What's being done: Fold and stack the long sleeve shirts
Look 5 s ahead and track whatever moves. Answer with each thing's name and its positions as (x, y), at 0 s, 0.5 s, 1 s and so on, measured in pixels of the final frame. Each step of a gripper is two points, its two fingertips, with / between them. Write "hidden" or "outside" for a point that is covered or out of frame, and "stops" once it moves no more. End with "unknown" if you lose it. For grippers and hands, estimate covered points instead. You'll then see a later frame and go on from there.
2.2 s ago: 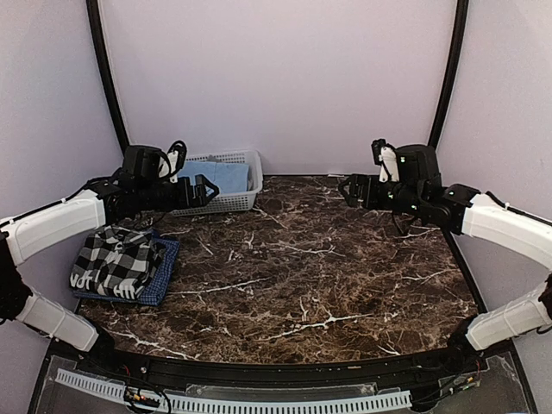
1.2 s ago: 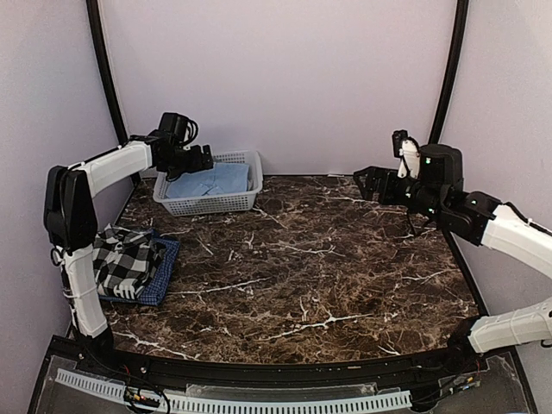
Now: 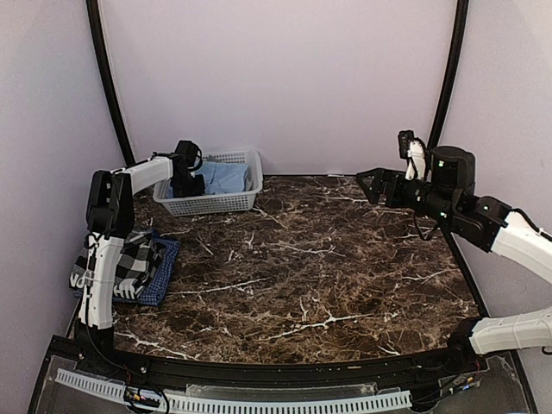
light blue long sleeve shirt: (212, 179) (202, 180) (192, 181) (200, 155) (218, 133) (283, 164) (329, 238) (330, 286) (330, 286) (333, 282) (336, 276)
white plastic basket: (210, 183) (198, 183) (190, 184) stops
robot's left gripper: (191, 198)/(198, 197) (181, 199)/(183, 198) (169, 181)/(171, 181) (171, 129)/(172, 129) (201, 61)/(202, 60) (263, 25)/(265, 25) (289, 108)/(291, 109) (276, 201)/(291, 199) (238, 173)/(262, 167) (227, 196)/(251, 192) (220, 210)/(244, 206)
robot's right gripper: (357, 177)/(386, 178) (350, 185)/(379, 186) (344, 189)/(372, 189) (340, 192)/(367, 191) (336, 177)/(363, 174) (338, 162)/(365, 158) (354, 167)/(384, 166) (308, 238)/(340, 227) (263, 327)/(290, 304) (268, 334)/(285, 320) (291, 287)/(291, 287)

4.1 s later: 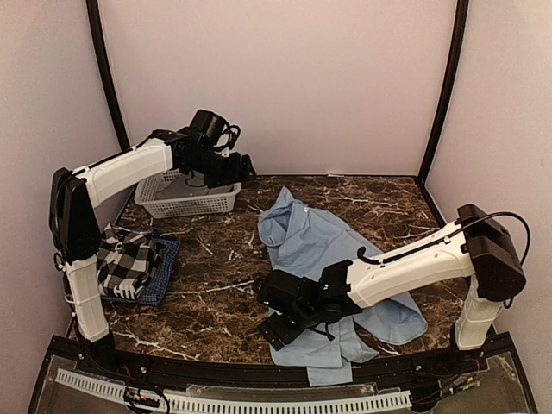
light blue long sleeve shirt: (330, 286) (334, 280) (337, 274) (341, 265) (347, 254) (349, 250) (346, 252) (341, 250) (332, 244) (332, 248) (332, 251)
robot's left gripper: (232, 183)/(257, 178) (223, 197)/(248, 193) (219, 223)/(243, 217) (248, 259)/(270, 255) (264, 289)/(286, 289) (278, 294)/(302, 299) (286, 294)/(297, 296) (250, 264)/(251, 264) (200, 212)/(200, 212) (186, 191)/(186, 191) (176, 195)/(199, 190)
robot's right gripper: (265, 336)/(291, 313) (277, 327)/(282, 323) (302, 246)/(303, 246) (359, 185)/(359, 185) (379, 163)/(379, 163) (387, 158)/(387, 158) (386, 163)/(386, 163) (402, 166)/(402, 166) (432, 163)/(432, 163) (430, 156)/(431, 156) (411, 148)/(427, 153)

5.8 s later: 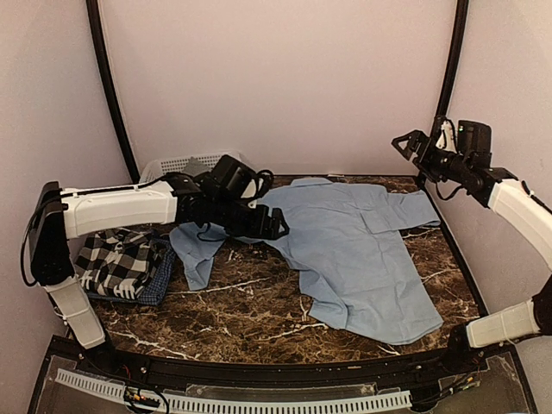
light blue long sleeve shirt: (332, 251) (332, 251) (332, 251) (332, 251) (327, 256) (322, 262) (317, 268) (314, 273) stops
robot's left gripper: (259, 231)/(288, 232) (293, 267)/(326, 276) (315, 303)/(343, 317) (330, 322)/(349, 330) (315, 317)/(315, 318) (260, 312)/(260, 312) (235, 349)/(235, 349) (225, 343)/(243, 343) (234, 265)/(253, 260) (248, 236)/(260, 232) (237, 232)/(248, 229)
robot's right gripper: (393, 142)/(412, 159) (396, 166)/(417, 180) (375, 212)/(402, 220) (389, 235)/(418, 244) (383, 254)/(412, 262) (368, 276)/(393, 282) (364, 281)/(387, 288) (376, 266)/(401, 273) (370, 234)/(393, 237) (361, 222)/(382, 223) (355, 230)/(371, 230)

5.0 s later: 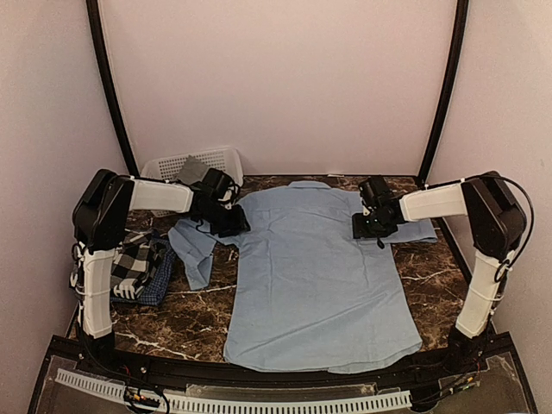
robot's left gripper: (237, 232)/(248, 229) (238, 231)/(249, 228) (237, 232)/(248, 229) (236, 232)/(247, 229) (236, 232)/(247, 229) (234, 232)/(245, 230) (234, 232)/(245, 230) (234, 232)/(245, 230) (233, 233)/(245, 231) (234, 227)/(248, 224) (249, 223)/(264, 218)
robot's right gripper: (355, 230)/(371, 230) (361, 235)/(371, 234) (364, 233)/(374, 233) (364, 234)/(375, 233) (373, 233)/(373, 233) (377, 218)/(377, 218) (362, 231)/(382, 228) (371, 231)/(384, 229) (377, 230)/(377, 230) (373, 212)/(373, 212) (343, 212)/(352, 212)

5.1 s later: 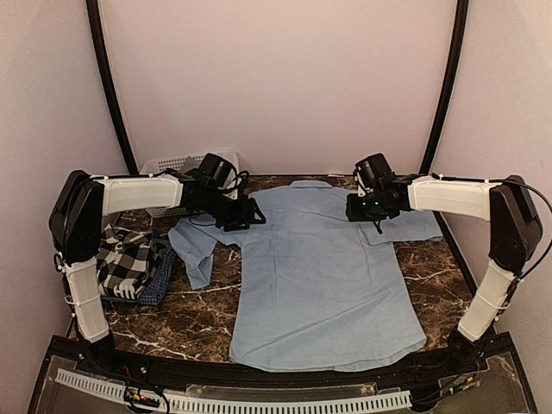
robot's left gripper: (249, 226)/(264, 221) (238, 219)/(253, 213) (234, 224)/(250, 218) (234, 224)/(250, 218) (236, 224)/(251, 218) (242, 227)/(257, 220) (243, 227)/(258, 220) (243, 227)/(258, 220) (242, 229)/(256, 222) (240, 234)/(255, 227) (239, 236)/(254, 229)
robot's right gripper: (348, 212)/(359, 212) (365, 234)/(378, 232) (373, 231)/(378, 230) (377, 229)/(377, 229) (371, 214)/(371, 214) (358, 215)/(377, 215) (362, 225)/(384, 225) (377, 226)/(383, 227) (378, 227)/(383, 228) (382, 227)/(387, 229) (391, 219)/(392, 219)

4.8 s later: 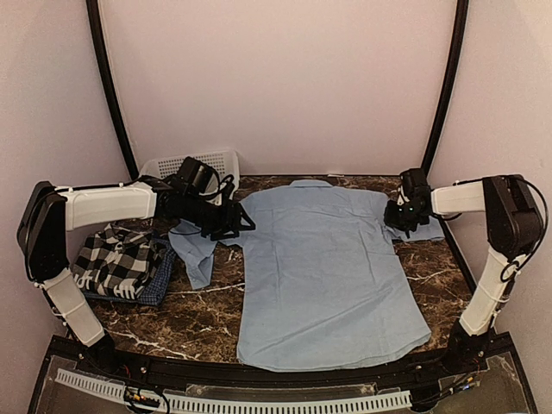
light blue long sleeve shirt: (320, 272) (319, 272) (317, 274) (316, 275) (315, 275) (315, 275) (315, 275) (314, 275) (312, 275) (303, 268) (302, 266)
robot's left gripper: (239, 235)/(254, 227) (242, 237)/(257, 228) (264, 242)/(278, 231) (271, 242)/(283, 228) (274, 244)/(286, 229) (282, 241)/(290, 231) (290, 236)/(290, 236) (276, 224)/(276, 224) (261, 243)/(261, 243) (248, 237)/(248, 237) (248, 237)/(249, 236)
robot's right gripper: (387, 221)/(391, 222) (382, 208)/(383, 208) (308, 222)/(309, 222) (290, 235)/(291, 236) (289, 241)/(290, 241) (289, 246)/(290, 246) (288, 247)/(300, 249) (341, 261)/(361, 265) (376, 261)/(406, 271) (384, 269)/(416, 278) (387, 294)/(414, 304)

